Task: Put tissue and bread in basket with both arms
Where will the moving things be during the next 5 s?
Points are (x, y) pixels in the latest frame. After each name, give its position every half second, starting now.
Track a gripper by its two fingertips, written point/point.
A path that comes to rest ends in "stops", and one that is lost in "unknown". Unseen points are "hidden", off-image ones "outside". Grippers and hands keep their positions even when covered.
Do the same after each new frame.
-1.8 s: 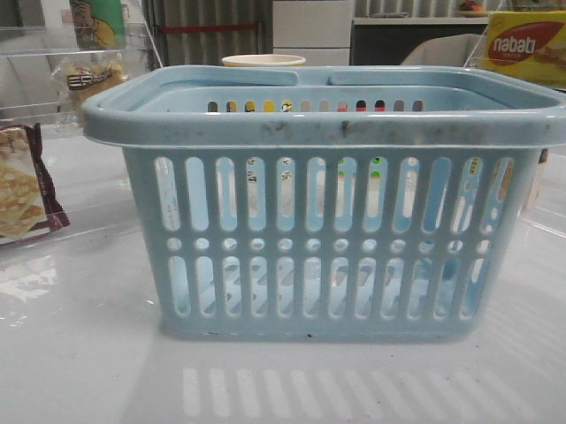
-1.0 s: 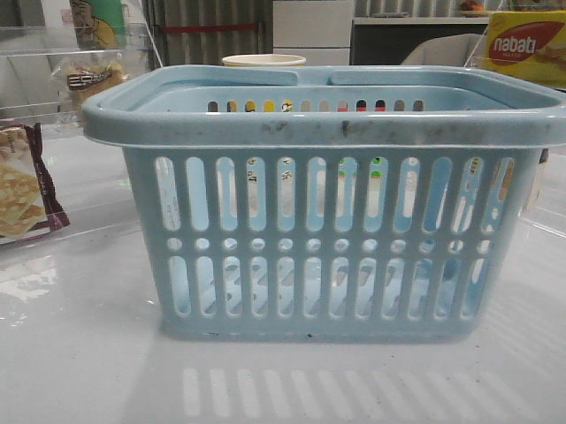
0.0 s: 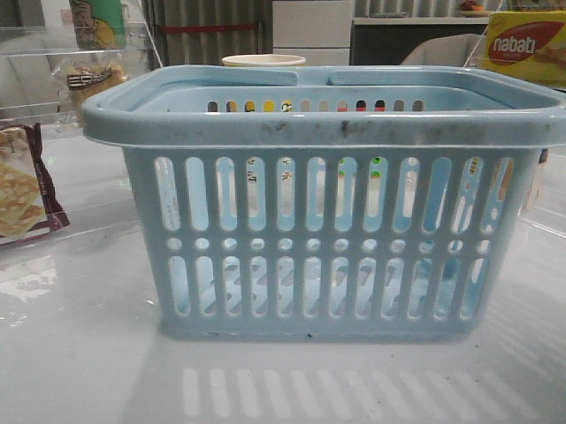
black tissue pack: hidden hidden hidden hidden hidden hidden hidden (339, 35) (308, 181) (304, 229) (310, 239)

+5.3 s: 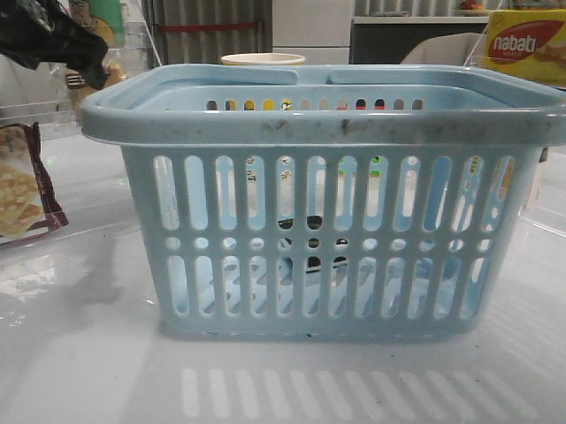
bread in clear wrapper: (93, 87) (100, 83) (85, 65) hidden (304, 113) (297, 197) (293, 255) (295, 253) stops
left gripper: (99, 86)/(104, 51) (109, 89)/(123, 71) (90, 71)/(115, 54) outside (263, 64)/(304, 69) outside outside outside outside outside outside

